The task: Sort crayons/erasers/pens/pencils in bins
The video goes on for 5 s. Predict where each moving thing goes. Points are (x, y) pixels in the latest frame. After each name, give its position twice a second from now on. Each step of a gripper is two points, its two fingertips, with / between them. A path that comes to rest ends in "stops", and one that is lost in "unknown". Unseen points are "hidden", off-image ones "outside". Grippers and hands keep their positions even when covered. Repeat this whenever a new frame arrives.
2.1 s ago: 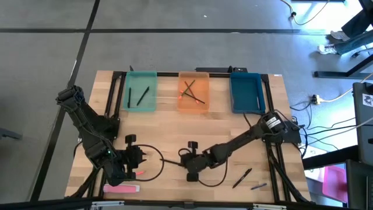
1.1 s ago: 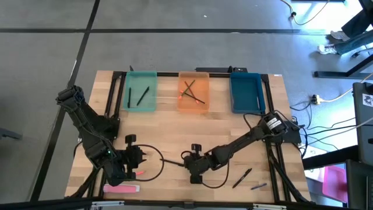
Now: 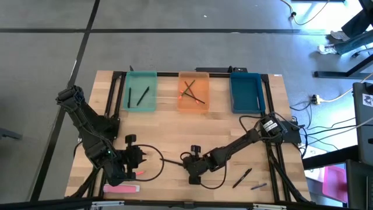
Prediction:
black pen: (173, 163) (171, 164) (168, 160) (158, 142) (151, 117) (145, 95) (142, 90) (139, 93) (138, 94) (138, 94) (142, 98)
robot's left gripper: (146, 155)/(146, 159) (146, 155)/(146, 159) (146, 155)/(146, 159) (146, 155)/(146, 159) (146, 148)/(146, 152) (146, 135)/(147, 140) (146, 127)/(147, 131) (146, 123)/(148, 127) (146, 123)/(148, 127) (147, 114)/(149, 118) (147, 111)/(149, 115)
robot's right gripper: (186, 166)/(186, 163) (186, 165)/(186, 164) (182, 162)/(182, 161) (172, 149)/(172, 148) (162, 121)/(162, 120) (157, 102)/(158, 101) (154, 95)/(154, 94) (150, 97)/(151, 96) (149, 100)/(150, 99) stops

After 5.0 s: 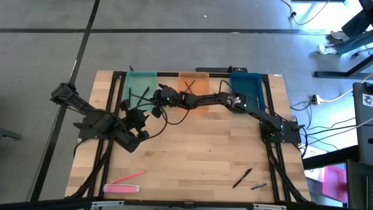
black pen: (142, 98) (149, 97) stops
robot's left gripper: (147, 111)/(149, 115) (146, 113)/(148, 116) (144, 121)/(145, 125) (137, 139)/(138, 143) (137, 157)/(136, 161) (138, 156)/(137, 160) (141, 156)/(140, 160) (143, 155)/(142, 159) (145, 154)/(145, 158) (150, 148)/(150, 152) (151, 148)/(151, 152)
robot's right gripper: (149, 101)/(150, 99) (149, 101)/(150, 99) (156, 110)/(156, 108) (173, 135)/(172, 132) (192, 162)/(191, 159) (218, 171)/(219, 168) (235, 177)/(237, 176) (246, 170)/(249, 168) (243, 176)/(243, 173) (241, 176)/(242, 172) (246, 174)/(246, 168)

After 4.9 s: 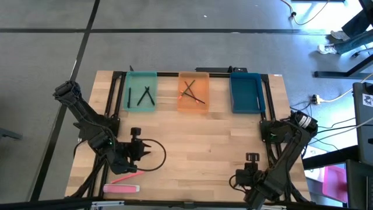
black pen: (242, 178) (242, 178) (242, 178) (242, 178) (241, 177) (239, 173) (233, 170) (220, 160) (202, 145) (189, 139) (185, 137)
robot's left gripper: (151, 147)/(150, 152) (156, 146)/(155, 150) (159, 141)/(159, 146) (160, 140)/(159, 145) (160, 140)/(159, 145) (160, 140)/(159, 145) (159, 141)/(159, 145) (159, 141)/(159, 145) (160, 141)/(160, 145) (167, 139)/(166, 143) (170, 133)/(170, 137)
robot's right gripper: (245, 175)/(245, 168) (251, 170)/(250, 165) (249, 177)/(247, 172) (250, 174)/(249, 169) (249, 174)/(247, 170) (248, 173)/(247, 170) (243, 172)/(244, 170) (228, 165)/(229, 162) (209, 149)/(210, 146) (195, 141)/(195, 138) (191, 138)/(191, 136)

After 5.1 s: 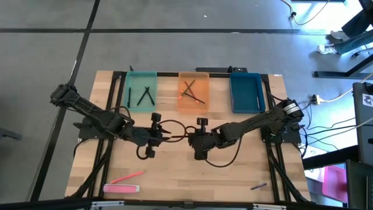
black pen: (185, 136) (185, 136) (185, 136) (185, 136) (185, 136) (185, 137) (185, 137) (182, 133) (170, 114) hidden hidden
robot's left gripper: (171, 133)/(170, 137) (173, 134)/(172, 138) (177, 137)/(176, 141) (179, 137)/(177, 141) (178, 137)/(177, 141) (178, 137)/(177, 141) (178, 138)/(178, 139) (177, 137)/(177, 137) (171, 119)/(171, 120) (151, 93)/(151, 94) (140, 88)/(141, 88)
robot's right gripper: (191, 138)/(191, 136) (191, 138)/(191, 136) (190, 139)/(190, 136) (190, 138)/(190, 136) (190, 138)/(190, 136) (190, 138)/(190, 136) (190, 140)/(190, 137) (190, 142)/(190, 136) (197, 141)/(198, 134) stops

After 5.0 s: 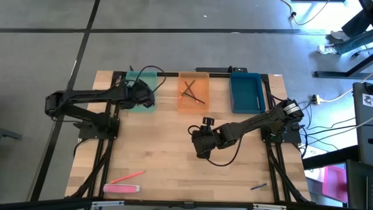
robot's left gripper: (140, 88)/(141, 88) (140, 91)/(141, 92) (140, 94)/(141, 94) (140, 94)/(142, 95) (146, 104)/(148, 107) (149, 130)/(150, 134) (137, 155)/(137, 158) (128, 172)/(127, 175) (131, 175)/(131, 178) (133, 174)/(132, 177) (138, 167)/(138, 170)
robot's right gripper: (196, 139)/(198, 132) (196, 139)/(197, 132) (195, 139)/(196, 133) (195, 140)/(196, 133) (195, 140)/(196, 133) (193, 140)/(194, 133) (192, 140)/(193, 133) (178, 154)/(177, 147) (175, 157)/(174, 149) stops

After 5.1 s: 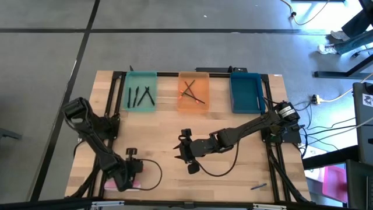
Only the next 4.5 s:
pink plastic case: (122, 185) (124, 181) stops
coral pink pencil: (128, 177) (128, 174) (130, 171) (130, 169) (130, 169) (130, 169) (129, 167) (129, 166) (128, 164) (127, 162)
robot's left gripper: (139, 165)/(139, 168) (141, 164)/(141, 167) (138, 160)/(138, 163) (135, 162)/(135, 165) (136, 165)/(135, 168) (134, 168)/(134, 172) (134, 164)/(133, 168) (134, 162)/(134, 165) (141, 154)/(141, 157) (140, 153)/(141, 156)

